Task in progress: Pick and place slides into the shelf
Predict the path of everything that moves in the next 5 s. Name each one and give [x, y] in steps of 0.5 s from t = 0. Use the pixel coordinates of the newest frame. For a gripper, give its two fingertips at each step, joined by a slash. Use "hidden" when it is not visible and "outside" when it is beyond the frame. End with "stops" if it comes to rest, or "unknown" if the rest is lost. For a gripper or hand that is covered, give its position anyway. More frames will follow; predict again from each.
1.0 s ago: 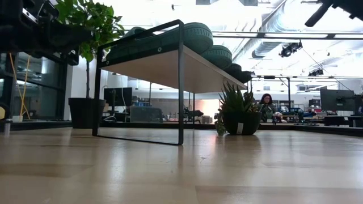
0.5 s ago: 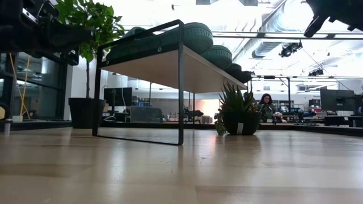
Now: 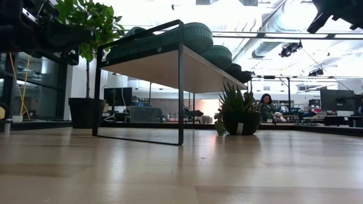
robot's left gripper: [94, 22]/[94, 22] [94, 22]/[94, 22] [94, 22]/[94, 22] [94, 22]/[94, 22] [94, 22]/[94, 22] [94, 22]/[94, 22] [87, 25]/[87, 25] stops
robot's right gripper: outside [294, 3]/[294, 3] [285, 41]/[285, 41] [292, 44]/[292, 44] stops

